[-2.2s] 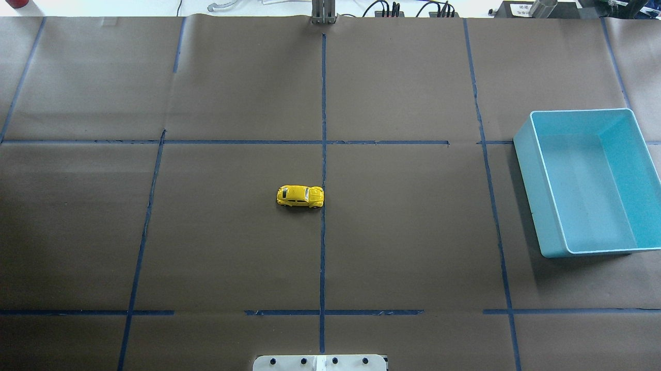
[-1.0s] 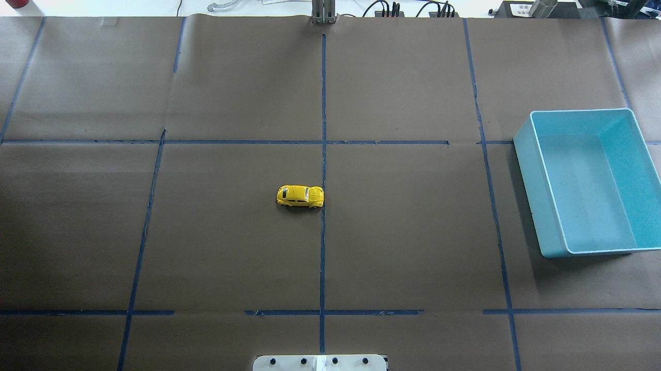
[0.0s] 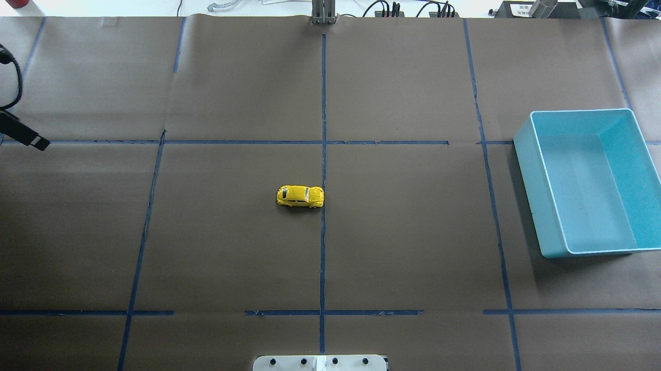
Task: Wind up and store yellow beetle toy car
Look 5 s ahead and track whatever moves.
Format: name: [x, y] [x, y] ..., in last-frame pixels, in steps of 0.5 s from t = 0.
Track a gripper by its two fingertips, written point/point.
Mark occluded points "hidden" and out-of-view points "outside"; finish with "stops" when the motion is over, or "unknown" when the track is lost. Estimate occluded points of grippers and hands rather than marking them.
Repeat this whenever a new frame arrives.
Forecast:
robot's left gripper: [12, 128]/[40, 147] [127, 131]/[146, 158] [239, 162]/[252, 196] [329, 162]/[344, 198] [335, 161]/[338, 200] [316, 144]/[308, 182] [311, 158]/[303, 195] [317, 175]/[311, 211] [317, 181]/[310, 217] [315, 188]/[310, 212] [321, 190]/[318, 209]

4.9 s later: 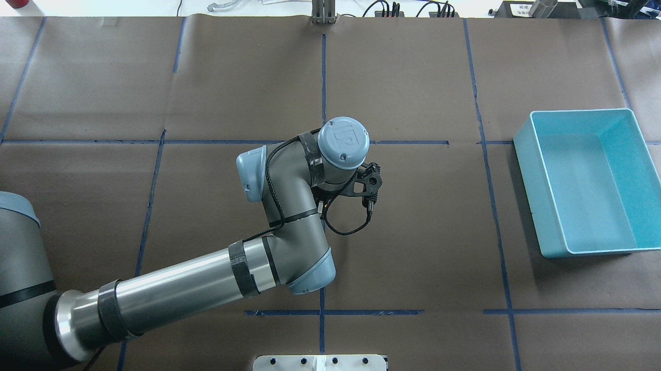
yellow beetle toy car: hidden [330, 188] [336, 193] [336, 197] [332, 197] [327, 198] [322, 198] [314, 197] [305, 197] [299, 199] [293, 199]
robot's left gripper: [319, 190]/[316, 210] [341, 181]/[339, 201] [349, 182]/[349, 202] [349, 188]/[348, 208] [345, 189]/[345, 208] [341, 189]/[340, 209] [337, 190]/[336, 209] [328, 189]/[327, 208] [320, 189]/[319, 209] [313, 191]/[312, 211] [303, 190]/[302, 209]

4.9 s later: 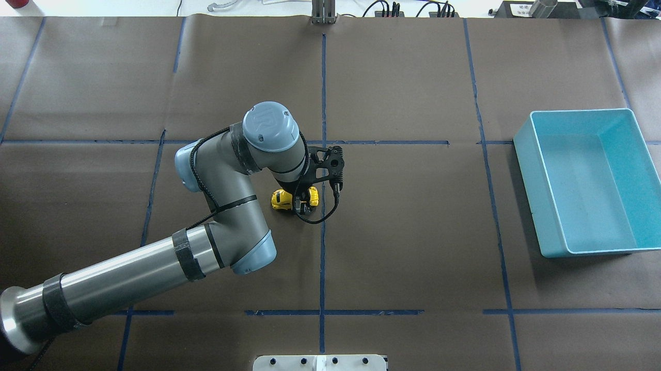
yellow beetle toy car: [294, 199] [283, 199] [270, 202] [261, 203] [250, 204] [243, 207] [238, 208] [234, 210] [232, 210] [258, 212] [326, 215]
robot's left gripper: [305, 190]/[304, 210] [295, 192]/[294, 211] [285, 194]/[284, 214] [277, 196]/[275, 215] [267, 196]/[264, 216] [259, 198]/[256, 217] [252, 201]/[249, 220] [249, 203]/[246, 222] [249, 203]/[245, 223] [249, 197]/[242, 230] [249, 197]/[241, 232]

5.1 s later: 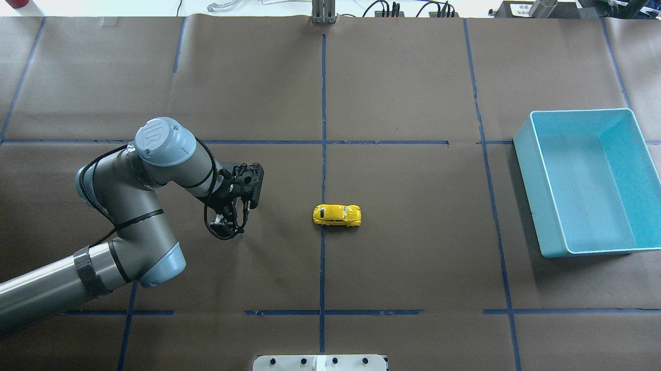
yellow beetle toy car: [337, 215] [364, 216] [390, 217] [417, 217] stops
robot's left gripper: [249, 197]/[241, 232] [249, 198]/[241, 232] [249, 197]/[241, 232] [241, 183]/[235, 218] [210, 150]/[209, 185] [161, 112]/[167, 146] [85, 91]/[98, 122] outside/[9, 119] outside outside outside
robot's right gripper: outside outside outside outside outside outside outside outside outside [652, 146]/outside [574, 135]/[608, 113]

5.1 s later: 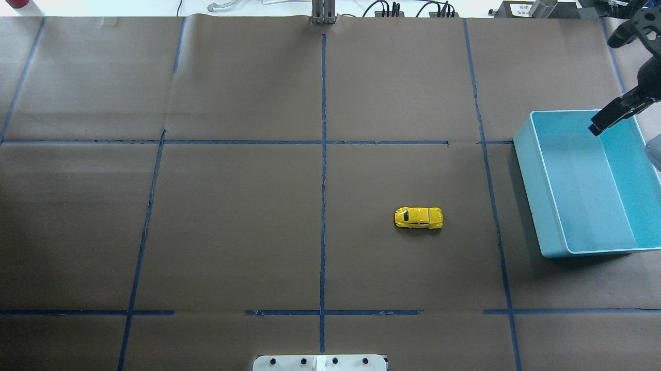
yellow beetle toy car: [418, 217] [418, 217] [418, 217] [418, 217] [418, 217] [418, 217] [418, 218] [419, 220] [421, 218] [444, 195] [512, 151]
robot's right gripper: [562, 138]/[596, 114] [489, 187]/[509, 154] [449, 239]/[453, 199] [439, 248]/[436, 208] [427, 243]/[422, 205] [424, 236]/[419, 198] [424, 235]/[420, 199] [414, 238]/[410, 201] [411, 233]/[409, 214] [431, 205]/[431, 184] [505, 164]/[505, 141]

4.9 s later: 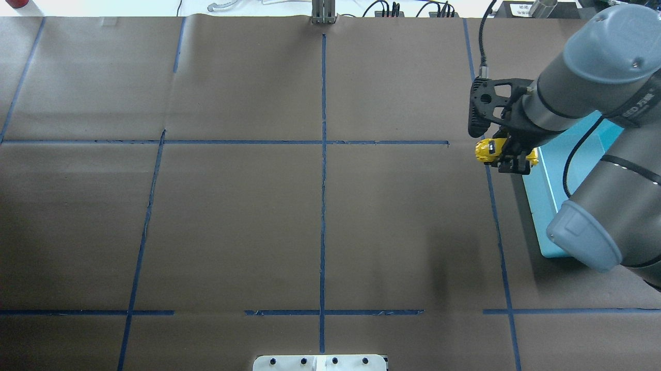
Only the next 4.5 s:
yellow beetle toy car: [506, 153] [540, 144] [573, 136] [589, 138] [606, 164] [597, 184] [587, 196] [581, 199] stops
robot's right gripper: [490, 169]/[491, 146] [545, 159]/[543, 136] [570, 150]/[568, 129] [580, 157]/[577, 137] [596, 181]/[593, 161] [584, 198]/[580, 179] [576, 210]/[571, 191] [576, 213]/[570, 188] [578, 208]/[571, 171] [620, 180]/[626, 142]

